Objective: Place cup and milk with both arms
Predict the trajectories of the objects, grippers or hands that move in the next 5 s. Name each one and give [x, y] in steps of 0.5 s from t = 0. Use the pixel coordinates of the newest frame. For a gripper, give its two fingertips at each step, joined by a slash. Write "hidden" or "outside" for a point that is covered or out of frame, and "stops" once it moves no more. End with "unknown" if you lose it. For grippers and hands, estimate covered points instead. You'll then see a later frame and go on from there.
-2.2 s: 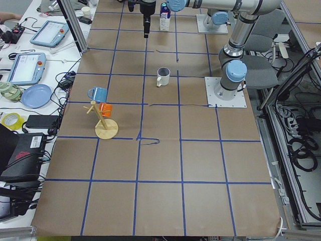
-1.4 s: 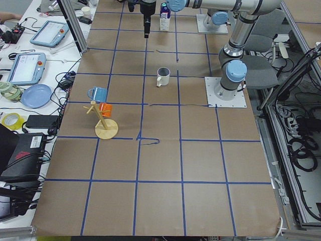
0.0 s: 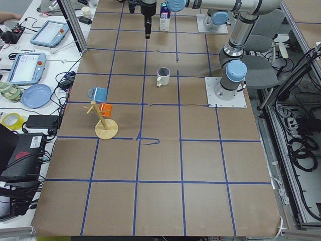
white mug: [163, 77] [163, 77] [163, 77] [163, 77] [163, 77] [160, 73] [151, 63] [142, 52] [139, 47] stops
left gripper: [147, 39]/[148, 35] [152, 56]/[152, 52] [156, 72]/[156, 67] [158, 75]/[158, 70] [161, 78]/[161, 74] [159, 76]/[159, 72] [151, 65]/[151, 61] [143, 54]/[143, 51] [140, 48]/[140, 46] [141, 47]/[141, 45] [141, 48]/[142, 44]

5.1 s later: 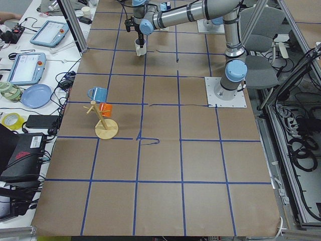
blue and white milk carton: [165, 18] [165, 18] [165, 18] [165, 18] hidden hidden hidden [143, 33] stops
left gripper: [141, 48]/[142, 44] [142, 45]/[142, 41] [143, 43]/[143, 39] [144, 43]/[145, 39] stops

